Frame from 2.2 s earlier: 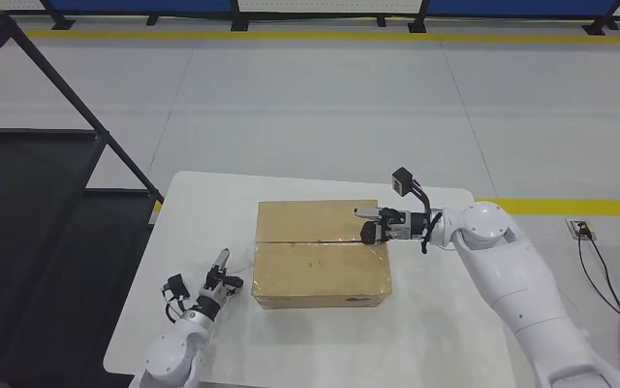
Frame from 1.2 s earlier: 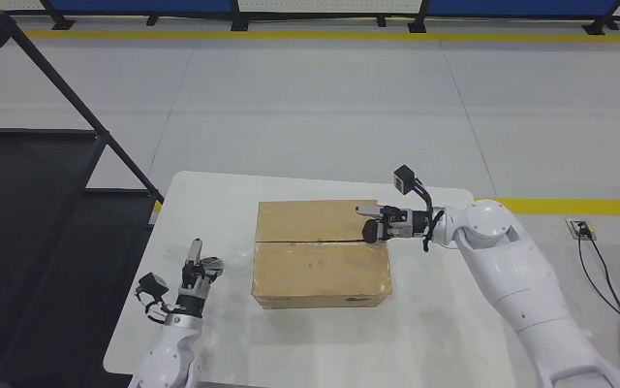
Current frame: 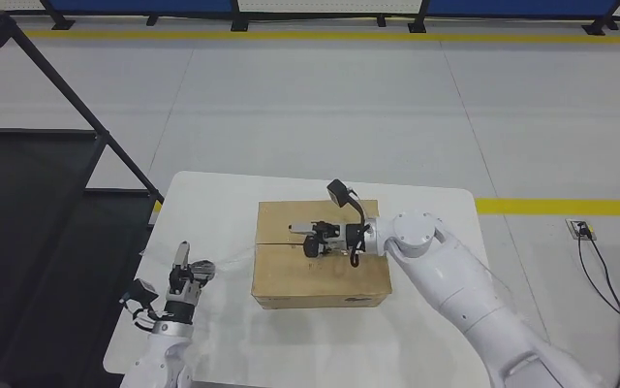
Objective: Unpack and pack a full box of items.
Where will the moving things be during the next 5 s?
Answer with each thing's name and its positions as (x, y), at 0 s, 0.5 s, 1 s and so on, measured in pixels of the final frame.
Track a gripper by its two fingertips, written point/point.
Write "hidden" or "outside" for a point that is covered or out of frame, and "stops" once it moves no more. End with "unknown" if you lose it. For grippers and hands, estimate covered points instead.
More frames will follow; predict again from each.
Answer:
clear tape strip: (197, 261) (191, 271) (214, 274) (240, 271) stops
robot's left gripper: (206, 264)/(183, 243) (193, 273)/(168, 251) (199, 291)/(175, 263) (224, 293)/(215, 263) (217, 287)/(204, 261) (207, 291)/(192, 269) (250, 319)/(247, 300) (236, 311)/(237, 284) (212, 287)/(193, 259) (231, 296)/(220, 265) (232, 291)/(216, 260)
robot's right gripper: (291, 226)/(307, 247) (289, 223)/(306, 245) (290, 220)/(307, 243) (290, 220)/(307, 243) (293, 218)/(310, 241) (293, 217)/(310, 241) (294, 214)/(311, 239) (295, 212)/(312, 237) (298, 210)/(313, 236) (304, 207)/(318, 233) (311, 203)/(317, 222)

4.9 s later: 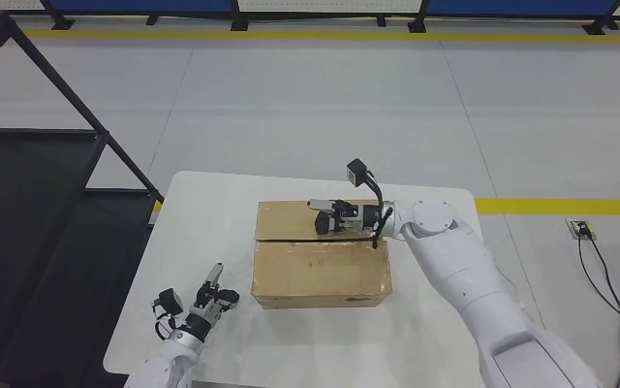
clear tape strip: (244, 272) (231, 275) (202, 261) (193, 246) (222, 236) (241, 231) (252, 227) (263, 223) (269, 226) (276, 229) (294, 238)
robot's left gripper: (232, 294)/(219, 263) (226, 280)/(203, 252) (205, 263)/(173, 243) (201, 241)/(168, 222) (211, 220)/(192, 201) (235, 216)/(239, 199) (264, 214)/(288, 201) (282, 217)/(314, 205) (282, 217)/(314, 205) (281, 217)/(328, 213) (296, 215)/(355, 224)
robot's right gripper: (310, 202)/(317, 223) (332, 215)/(329, 230) (337, 216)/(344, 240) (342, 211)/(348, 237) (356, 211)/(356, 235) (368, 213)/(365, 237) (370, 212)/(367, 236) (380, 212)/(374, 237) (384, 213)/(377, 237) (395, 209)/(385, 232) (407, 211)/(393, 234)

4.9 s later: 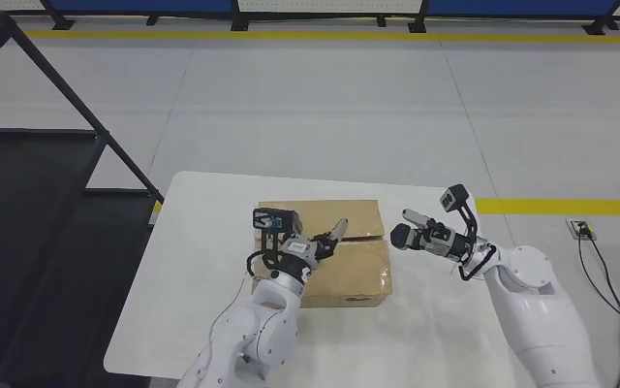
cardboard box: (322, 254) (322, 254) (324, 254) (329, 254) (331, 254) stops
clear tape strip: (292, 237) (306, 242) (314, 242) (321, 245) (324, 245) stops
robot's left gripper: (292, 215)/(349, 222) (310, 215)/(371, 231) (326, 217)/(387, 239) (337, 221)/(397, 247) (342, 219)/(399, 253) (343, 219)/(398, 255) (360, 218)/(406, 261) (367, 222)/(409, 266) (360, 207)/(417, 251) (226, 223)/(297, 241) (156, 265)/(220, 263)
robot's right gripper: (406, 211)/(392, 234) (418, 212)/(401, 234) (444, 214)/(418, 234) (452, 216)/(424, 236) (461, 215)/(430, 234) (505, 215)/(469, 233) (520, 223)/(479, 240) (518, 224)/(477, 242) (498, 224)/(466, 238) (470, 224)/(456, 228) (407, 254)/(408, 255)

